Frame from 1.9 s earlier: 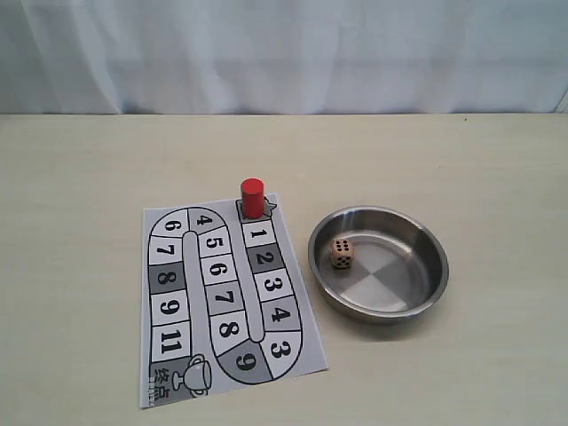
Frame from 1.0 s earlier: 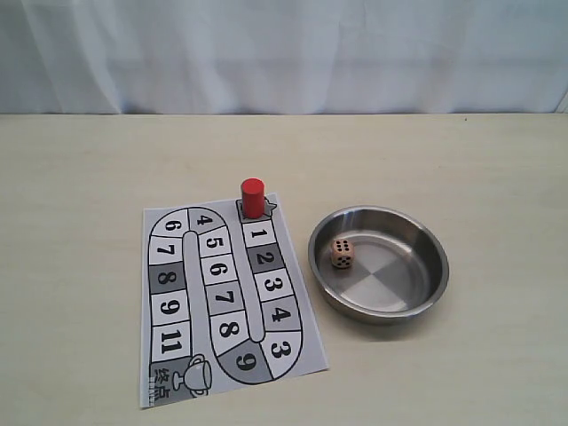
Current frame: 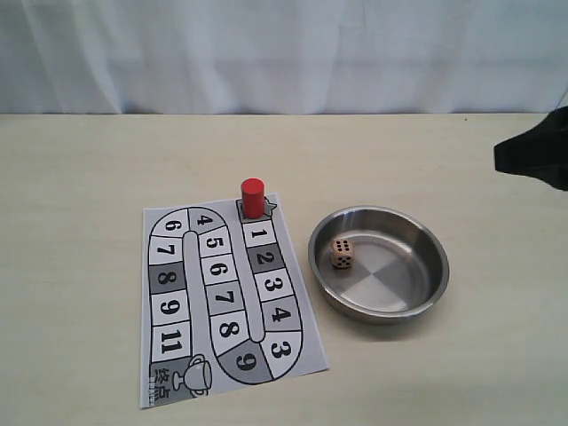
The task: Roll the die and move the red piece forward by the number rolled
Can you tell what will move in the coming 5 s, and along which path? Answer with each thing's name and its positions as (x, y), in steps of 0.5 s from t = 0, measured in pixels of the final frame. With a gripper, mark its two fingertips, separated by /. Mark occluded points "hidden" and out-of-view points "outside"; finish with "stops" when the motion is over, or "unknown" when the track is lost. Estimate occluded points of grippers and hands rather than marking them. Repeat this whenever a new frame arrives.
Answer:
wooden die: (342, 254) (342, 254) (342, 254) hidden hidden hidden hidden (394, 160) (403, 170) (338, 186) (338, 186)
robot's right gripper: (497, 154)/(545, 151) (397, 203)/(438, 187) (354, 238)/(398, 221) (341, 259)/(381, 246) (327, 262)/(366, 249) (335, 256)/(357, 249) (352, 192)/(376, 186) (394, 166)/(415, 162) (388, 165)/(417, 166) (359, 154)/(399, 158) (357, 161)/(375, 158)

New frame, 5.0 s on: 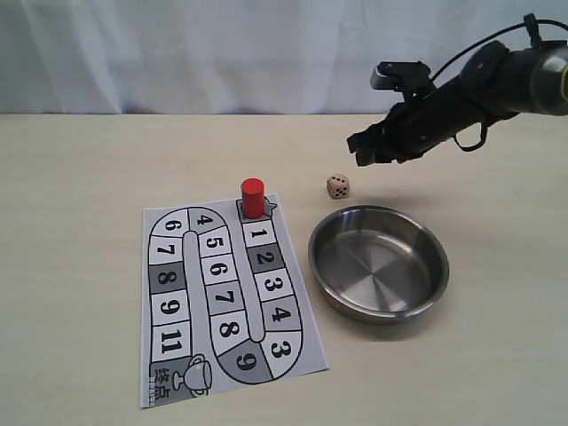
red cylindrical game piece: (253, 198) (253, 198) (253, 198) (253, 198) (253, 198) (253, 198) (253, 198) (253, 198) (253, 200) (257, 216) (258, 219)
robot's right gripper: (357, 161)/(375, 158) (347, 167)/(350, 166) (346, 187)/(349, 187) (346, 191)/(349, 190) (346, 190)/(349, 190) (323, 170)/(325, 169) (227, 161)/(271, 146) (228, 184)/(269, 168) (238, 193)/(261, 184) (239, 213)/(262, 203) (241, 218)/(264, 208)

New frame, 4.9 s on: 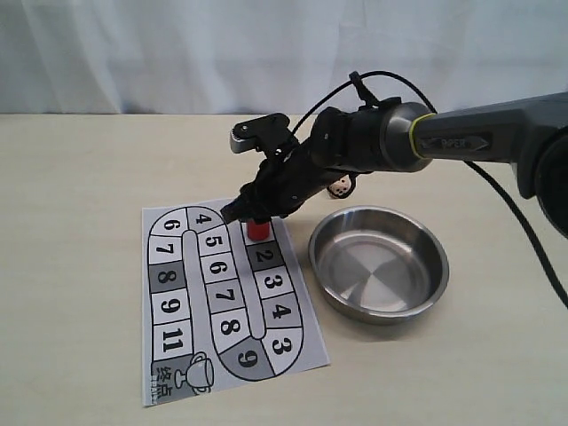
red cylindrical game piece: (258, 220) (259, 217) (268, 221) (275, 227) (276, 241) (276, 255) (276, 264) stops
robot's right gripper: (241, 219)/(264, 209) (240, 211)/(263, 201) (257, 237)/(280, 226) (258, 230)/(282, 218) (243, 255)/(266, 238) (254, 266)/(276, 248) (248, 268)/(282, 244) (280, 197)/(308, 185) (409, 175)/(423, 173) (471, 172)/(475, 172) outside

